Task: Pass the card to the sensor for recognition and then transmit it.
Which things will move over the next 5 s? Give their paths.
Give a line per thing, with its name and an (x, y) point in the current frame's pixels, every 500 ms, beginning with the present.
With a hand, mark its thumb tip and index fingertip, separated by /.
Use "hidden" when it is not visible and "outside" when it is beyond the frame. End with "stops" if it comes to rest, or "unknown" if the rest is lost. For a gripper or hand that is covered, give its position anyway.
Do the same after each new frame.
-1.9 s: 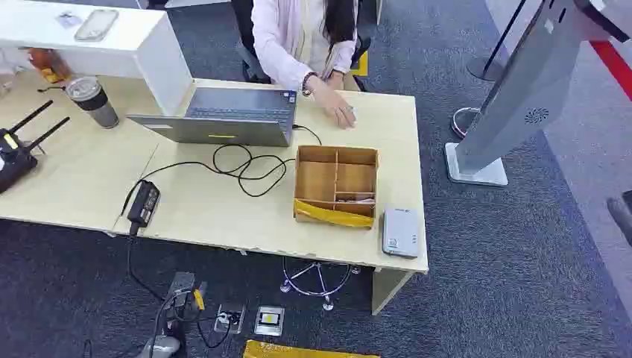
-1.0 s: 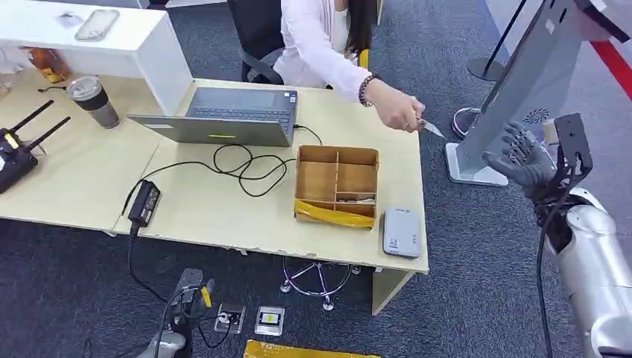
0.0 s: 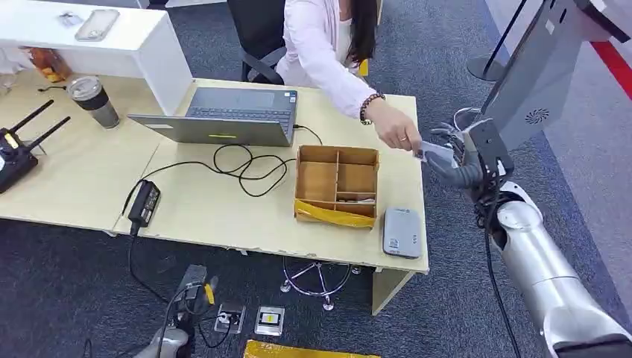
white ID card: (434, 153) (434, 148) (436, 149) (434, 149) (433, 170) (433, 187) (431, 208) (427, 222) (424, 222) (418, 199) (408, 164)
right robot hand: (426, 155)/(433, 132) (431, 155)/(425, 145) (430, 156)/(421, 148) (428, 156)/(418, 149) (426, 178)/(416, 173) (427, 195)/(418, 190) (428, 215)/(420, 209) (429, 227)/(421, 220) (427, 226)/(418, 219) (420, 205)/(410, 198) (408, 170)/(399, 164)
left robot hand: (215, 278)/(196, 280) (215, 278)/(196, 280) (214, 278)/(196, 280) (212, 277)/(194, 280) (208, 277)/(189, 281) (205, 280)/(186, 283) (200, 281)/(181, 285) (195, 284)/(176, 288) (193, 286)/(174, 290) (194, 284)/(177, 288) (204, 278)/(186, 282)
human hand (with bead bracelet) on the left: (419, 141)/(416, 153) (414, 146)/(416, 156) (326, 28)/(324, 46) (264, 82)/(247, 92) (269, 86)/(256, 98) (269, 87)/(252, 101) (268, 85)/(253, 100) (268, 84)/(253, 98) (267, 85)/(252, 100) (267, 85)/(252, 101) (285, 91)/(275, 108)

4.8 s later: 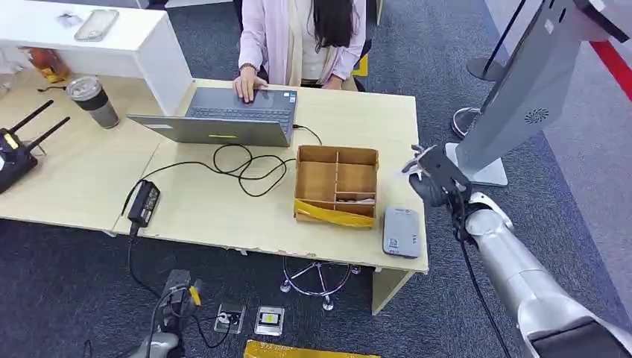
white ID card: (413, 170) (400, 155) (387, 139) (376, 139) (350, 116) (336, 108) (329, 108) stops
right robot hand: (412, 176)/(403, 170) (401, 160)/(393, 154) (391, 144)/(382, 137) (381, 149)/(379, 131) (372, 152)/(384, 120) (390, 175)/(408, 131) (405, 205)/(422, 150) (383, 233)/(394, 169) (371, 238)/(394, 173) (352, 234)/(375, 177) (337, 226)/(357, 171)
left robot hand: (199, 281)/(181, 285) (212, 275)/(194, 278) (225, 269)/(206, 271) (226, 269)/(207, 271) (226, 270)/(207, 271) (217, 275)/(198, 277) (207, 282)/(189, 285) (204, 285)/(185, 289) (208, 286)/(189, 288) (213, 285)/(194, 287) (217, 283)/(198, 285)
human hand (with bead bracelet) on the left: (267, 85)/(252, 101) (313, 101)/(309, 120) (359, 117)/(366, 138) (363, 130)/(362, 143) (341, 112)/(338, 119) (296, 91)/(285, 98) (259, 81)/(240, 88) (257, 82)/(236, 94) stops

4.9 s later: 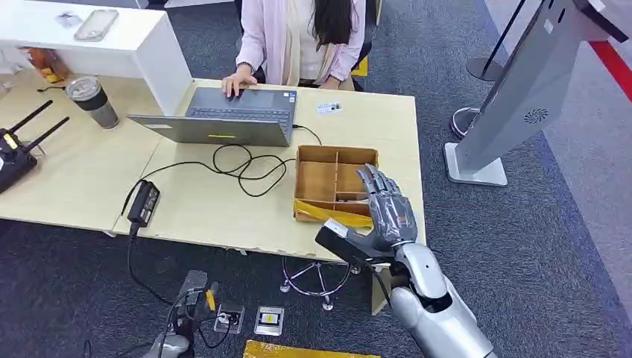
brown compartment box with yellow tape: (336, 186) (336, 186) (336, 186) (336, 186) (336, 186) (336, 186) (336, 186) (336, 186) (336, 186) (335, 190) (334, 200)
right robot hand: (338, 226)/(358, 171) (336, 226)/(349, 170) (334, 225)/(340, 169) (344, 223)/(347, 171) (355, 223)/(359, 174) (356, 223)/(359, 176) (350, 225)/(353, 176) (345, 224)/(346, 182) (344, 220)/(341, 191) (344, 217)/(338, 200) (346, 218)/(340, 209)
left robot hand: (216, 284)/(197, 286) (219, 281)/(200, 283) (221, 279)/(202, 281) (224, 277)/(205, 279) (227, 275)/(208, 276) stops

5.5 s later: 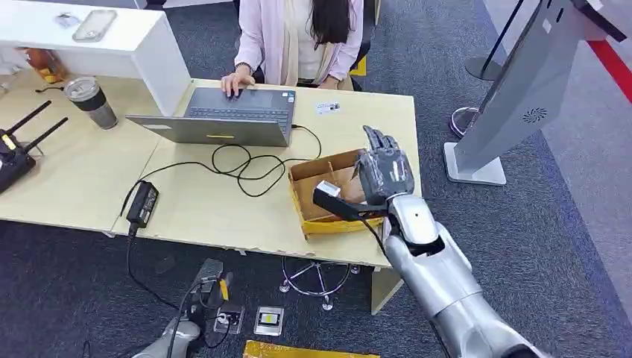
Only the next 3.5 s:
yellow patterned card: (357, 169) (362, 131) (362, 138) (357, 143) (349, 98) (329, 108) stops
right robot hand: (360, 174)/(357, 160) (368, 135)/(361, 119) (368, 140)/(363, 127) (360, 148)/(358, 129) (368, 162)/(381, 108) (482, 168)/(504, 131) (571, 247)/(592, 214) outside
left robot hand: (231, 274)/(212, 275) (237, 269)/(218, 269) (238, 268)/(219, 268) (239, 268)/(220, 268) (238, 269)/(219, 269) (231, 272)/(213, 273) (217, 278)/(198, 281) (196, 280)/(177, 286)
human hand (with bead bracelet) on the left: (255, 82)/(237, 94) (283, 55)/(269, 72) (369, 115)/(342, 149) (360, 128)/(357, 153) (349, 91)/(345, 105) (329, 83)/(324, 93) outside (246, 62)/(230, 72)

